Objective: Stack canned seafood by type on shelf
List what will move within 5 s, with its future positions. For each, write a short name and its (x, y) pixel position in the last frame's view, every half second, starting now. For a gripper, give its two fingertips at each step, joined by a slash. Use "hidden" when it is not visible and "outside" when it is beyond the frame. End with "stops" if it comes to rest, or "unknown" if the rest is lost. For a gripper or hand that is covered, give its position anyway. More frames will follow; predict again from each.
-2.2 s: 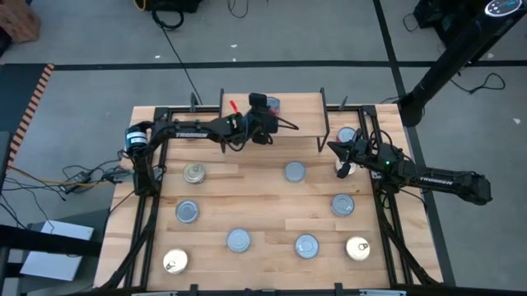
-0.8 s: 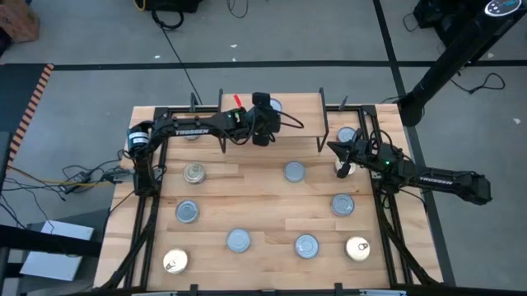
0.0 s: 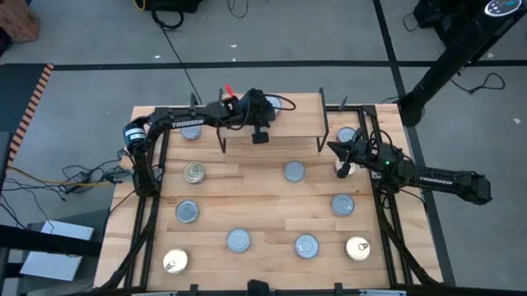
robot's left gripper: (270, 117)/(270, 117) (269, 111)/(269, 111) (272, 111)/(272, 111) (271, 122)/(271, 122) (253, 144)/(253, 144) (246, 158)/(246, 158) (246, 159)/(246, 160) (246, 159)/(246, 159) (247, 166)/(247, 166) (245, 179)/(245, 179) (243, 184)/(242, 185)

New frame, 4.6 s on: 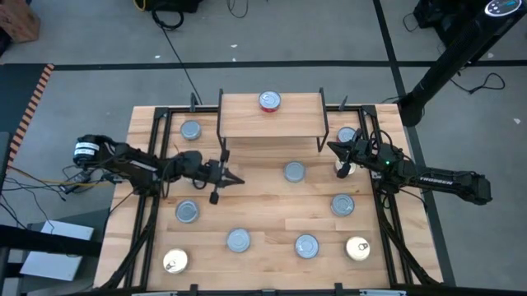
robot's right gripper: (326, 143)/(327, 142) (326, 143)/(327, 142) (326, 146)/(326, 146) (319, 161)/(319, 161) (326, 172)/(326, 172) (334, 181)/(337, 178) (338, 177)/(342, 173) (338, 173)/(342, 169) (337, 179)/(341, 175) (336, 177)/(338, 174) (351, 168)/(351, 167)

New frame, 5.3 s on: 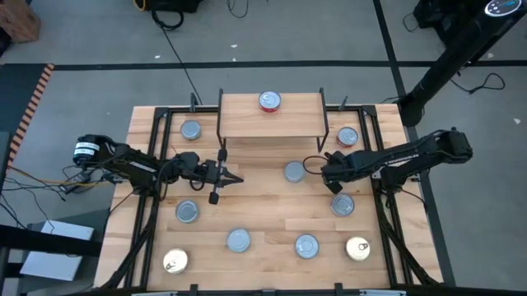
blue can with gold lid: hidden hidden hidden hidden (314, 176) (314, 175) (314, 173) (314, 172) hidden (274, 203) (274, 206)
robot's right gripper: (342, 174)/(342, 174) (324, 188)/(324, 187) (336, 183)/(336, 183) (343, 184)/(343, 183) (320, 190)/(320, 189) (314, 191)/(315, 187) (311, 188)/(313, 183) (314, 184)/(315, 181) (306, 189)/(306, 189) (283, 202)/(283, 201) (276, 208)/(276, 208)

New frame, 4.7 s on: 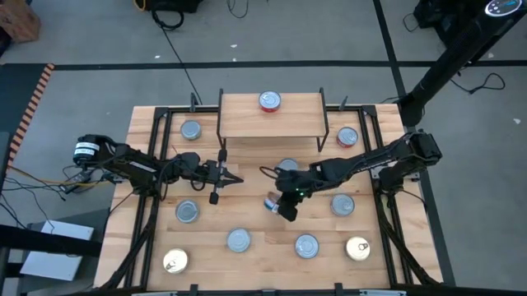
blue can with gold lid: (274, 203) (274, 207) (270, 207) (269, 206) (269, 206) hidden (271, 203) hidden hidden hidden (277, 161)
robot's right gripper: (277, 204)/(277, 204) (278, 208)/(278, 208) (279, 205)/(281, 202) (273, 209)/(277, 194) (273, 213)/(279, 196) (270, 213)/(278, 196) (276, 208)/(284, 192) (272, 209)/(275, 190) (274, 208)/(276, 192) (273, 205)/(274, 194) (279, 179)/(280, 167)

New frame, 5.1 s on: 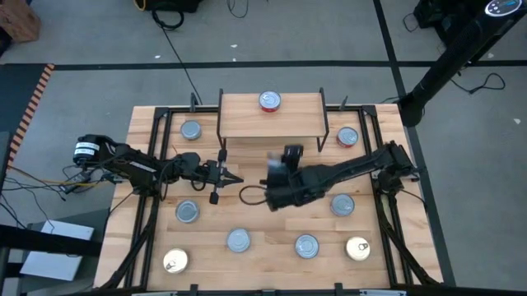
blue can with gold lid: (277, 161) (289, 113) hidden hidden hidden hidden (301, 100) stops
robot's left gripper: (243, 181)/(243, 181) (243, 181)/(243, 181) (243, 181)/(243, 182) (243, 181)/(243, 182) (243, 181)/(243, 182) (243, 181)/(243, 182) (244, 178)/(244, 178) (243, 158)/(243, 158) stops
robot's right gripper: (282, 166)/(283, 154) (298, 111)/(299, 101) (299, 99)/(299, 88) (300, 103)/(300, 93) (299, 110)/(299, 95) (300, 113)/(301, 98) (299, 112)/(304, 98) (270, 127)/(270, 126) (260, 136)/(260, 135) (256, 141)/(257, 141) (255, 141)/(256, 141)

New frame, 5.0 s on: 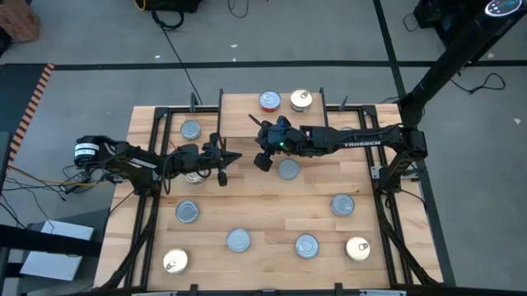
can with pale gold lid: (194, 173) (194, 173) (194, 173) (194, 173) (194, 173) (194, 173) hidden hidden (193, 175) (186, 182) (183, 186)
robot's left gripper: (242, 155)/(242, 155) (242, 155)/(242, 155) (242, 155)/(242, 155) (242, 155)/(242, 155) (242, 151)/(242, 152) (246, 163)/(246, 164) (245, 190)/(245, 190) (206, 165)/(207, 166) (198, 155)/(199, 155) (197, 169)/(197, 170) (201, 173)/(201, 173)
robot's right gripper: (255, 141)/(256, 141) (255, 141)/(256, 141) (254, 140)/(254, 140) (252, 141)/(252, 141) (253, 161)/(253, 161) (256, 176)/(256, 176) (262, 180)/(262, 180) stops

